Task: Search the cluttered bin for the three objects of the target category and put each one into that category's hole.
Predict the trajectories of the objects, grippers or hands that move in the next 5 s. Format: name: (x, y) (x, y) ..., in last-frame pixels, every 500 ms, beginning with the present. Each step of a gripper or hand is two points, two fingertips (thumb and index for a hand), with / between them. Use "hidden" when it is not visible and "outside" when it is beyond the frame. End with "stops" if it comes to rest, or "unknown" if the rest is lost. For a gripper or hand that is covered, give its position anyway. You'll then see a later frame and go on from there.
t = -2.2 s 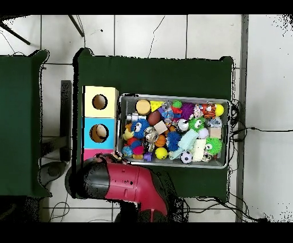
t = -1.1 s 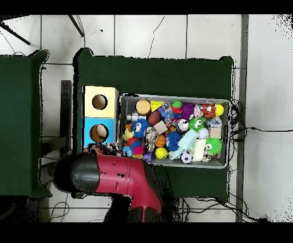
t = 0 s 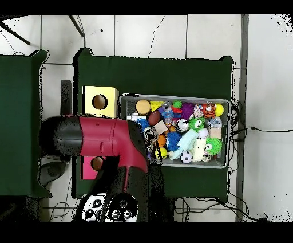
gripper: (104, 121)/(104, 121) (103, 119)/(103, 119) (105, 119)/(105, 119) (96, 117)/(96, 117) (91, 112)/(91, 112) (110, 106)/(110, 106) (115, 107)/(115, 107) (112, 108)/(112, 108) (99, 110)/(99, 110) (96, 110)/(96, 110) (106, 109)/(106, 109)

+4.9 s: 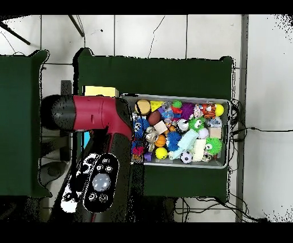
gripper: (103, 109)/(103, 109) (107, 108)/(107, 108) (101, 104)/(101, 104) (93, 103)/(93, 103) (96, 103)/(96, 103) (100, 104)/(100, 104) (105, 104)/(105, 104) (103, 104)/(103, 104) (101, 100)/(101, 100) (99, 89)/(99, 89) (106, 86)/(106, 86)

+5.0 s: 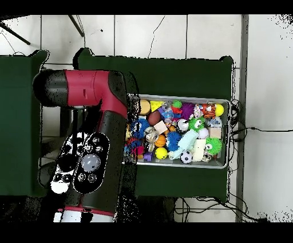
gripper: (105, 86)/(105, 86) (115, 87)/(115, 87) (113, 87)/(113, 87) (102, 89)/(102, 89) (99, 86)/(99, 86) (102, 91)/(102, 91) (104, 100)/(104, 100) (102, 101)/(102, 101) (98, 103)/(98, 103) (101, 100)/(101, 100) (103, 98)/(103, 98)

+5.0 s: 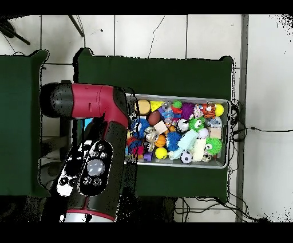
gripper: (103, 98)/(103, 98) (101, 93)/(101, 93) (101, 93)/(101, 93) (102, 94)/(102, 94) (99, 92)/(99, 92) (98, 93)/(98, 93) (100, 97)/(100, 97) (103, 102)/(103, 102) stops

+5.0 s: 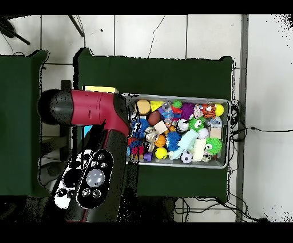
green plastic bowl: hidden hidden (0, 77) (2, 93) stops
human hand: outside outside (0, 66)/(2, 65) (1, 78)/(5, 79) outside outside outside outside outside outside outside
gripper: (102, 103)/(102, 103) (102, 104)/(102, 104) (101, 103)/(101, 103) (100, 101)/(100, 101) (100, 100)/(100, 100) (99, 98)/(99, 98) (99, 98)/(99, 98) (95, 94)/(103, 96) (97, 89)/(106, 92) (94, 87)/(104, 90) (80, 86)/(90, 89)

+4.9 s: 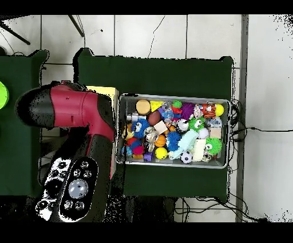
gripper: (83, 86)/(93, 90) (85, 84)/(96, 88) (96, 83)/(107, 87) (94, 82)/(105, 87) (93, 83)/(103, 87) (92, 88)/(103, 92) (101, 93)/(111, 98) (103, 95)/(113, 99) (101, 95)/(111, 100) (102, 98)/(102, 98) (103, 99)/(103, 99)

